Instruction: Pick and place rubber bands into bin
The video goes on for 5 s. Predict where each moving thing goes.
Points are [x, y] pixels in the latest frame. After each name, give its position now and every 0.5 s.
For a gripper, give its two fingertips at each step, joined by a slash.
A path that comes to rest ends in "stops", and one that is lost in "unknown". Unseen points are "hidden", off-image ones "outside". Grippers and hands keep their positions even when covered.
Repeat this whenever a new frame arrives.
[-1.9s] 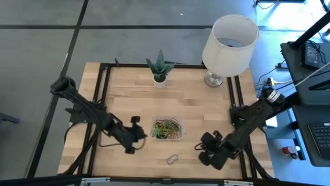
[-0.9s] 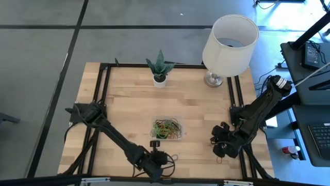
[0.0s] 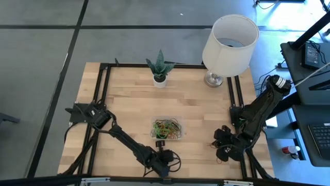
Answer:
red rubber band: [219, 160] [219, 160] [219, 160] [219, 160] [219, 160] [219, 160] [219, 160] [219, 160] [219, 160] [207, 152] [187, 140]
robot's left gripper: [169, 158]/[169, 158] [169, 154]/[169, 155] [168, 131]/[168, 131] [169, 129]/[169, 130] [170, 126]/[171, 130] [167, 136]/[167, 137] [167, 132]/[167, 132] [156, 122]/[156, 122] [142, 111]/[142, 111] [135, 106]/[135, 106] [131, 104]/[131, 104]
robot's right gripper: [213, 145]/[213, 145] [211, 144]/[211, 144] [210, 144]/[210, 144] [209, 145]/[209, 145] [209, 145]/[209, 144] [211, 143]/[211, 143] [216, 144]/[216, 143] [214, 146]/[216, 143] [213, 145]/[214, 145] [208, 143]/[208, 143] [191, 126]/[191, 126]

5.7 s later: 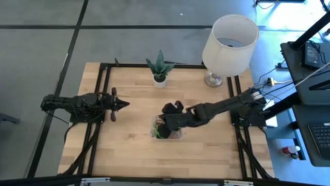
robot's right gripper: [160, 117]/[160, 117] [159, 121]/[159, 121] [161, 126]/[162, 125] [161, 129]/[163, 126] [165, 128]/[167, 125] [180, 123]/[180, 123] [196, 119]/[196, 119] [203, 117]/[203, 117] [208, 114]/[208, 114] stops

